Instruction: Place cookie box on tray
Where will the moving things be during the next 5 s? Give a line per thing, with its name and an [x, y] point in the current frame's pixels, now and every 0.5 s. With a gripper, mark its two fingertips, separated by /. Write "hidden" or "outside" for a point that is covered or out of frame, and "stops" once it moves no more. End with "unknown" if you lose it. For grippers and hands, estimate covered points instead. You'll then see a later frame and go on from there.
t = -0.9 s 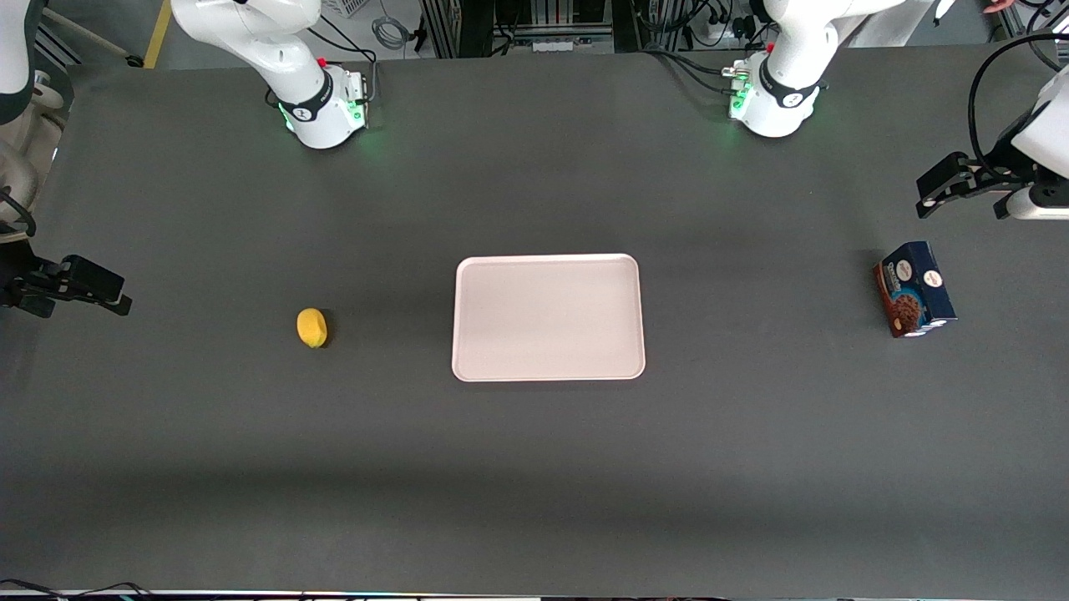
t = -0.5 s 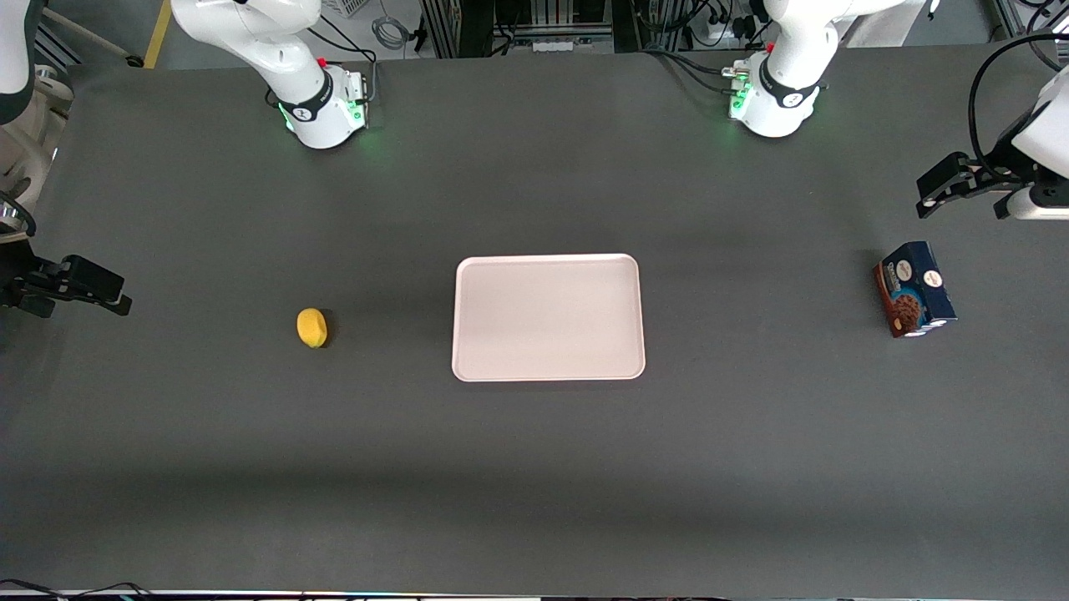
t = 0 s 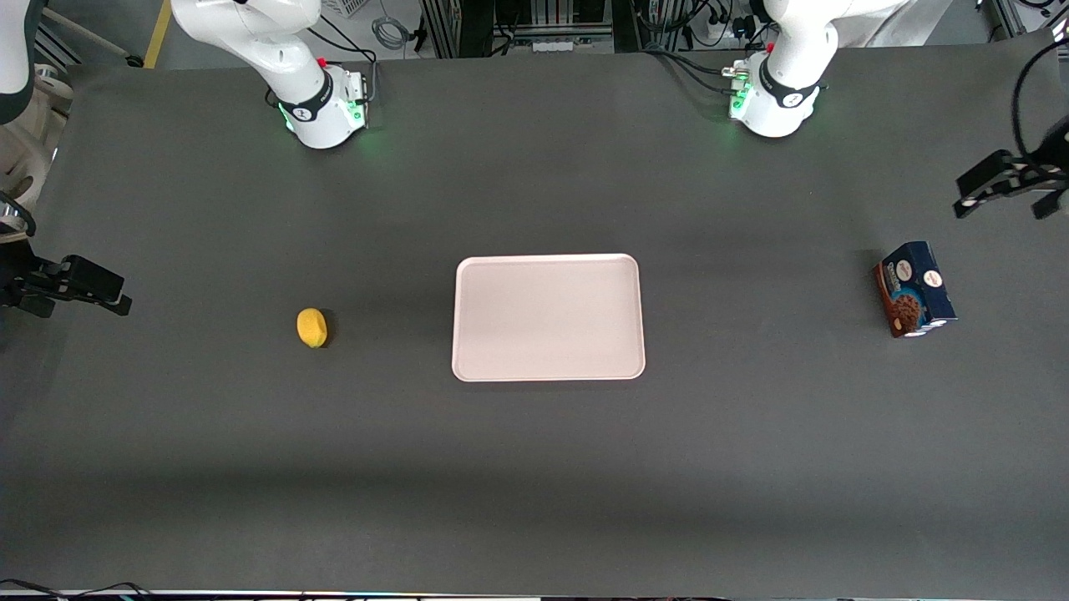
blue cookie box: [914, 289] [914, 289] [914, 289] [914, 289] [914, 289] [914, 289] [914, 289] [912, 290] [909, 292] [882, 302] [806, 296]
right gripper: [955, 214]/[959, 195] [1017, 222]/[1024, 204] [986, 246]/[992, 231] [950, 263]/[953, 250] [919, 279]/[921, 267] [904, 289]/[902, 277] [899, 292]/[897, 279] [902, 290]/[899, 282] [900, 292]/[897, 284] [876, 299]/[873, 291] [802, 292]/[796, 283]

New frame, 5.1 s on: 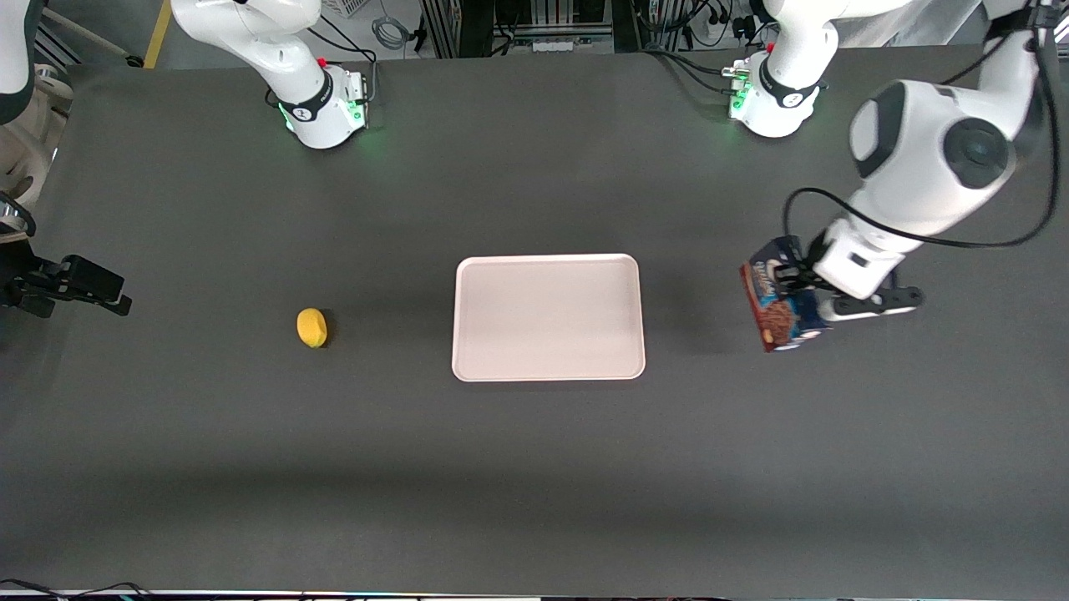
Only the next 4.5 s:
blue cookie box: [785, 294] [684, 277] [631, 305] [616, 314] stops
right gripper: [782, 289]/[775, 280] [682, 269]/[670, 266] [636, 298]/[616, 297] [624, 309]/[602, 309] [623, 312]/[601, 312] [627, 312]/[597, 313] [633, 312]/[590, 316] [638, 319]/[593, 327] [726, 314]/[702, 319] [881, 288]/[874, 273]

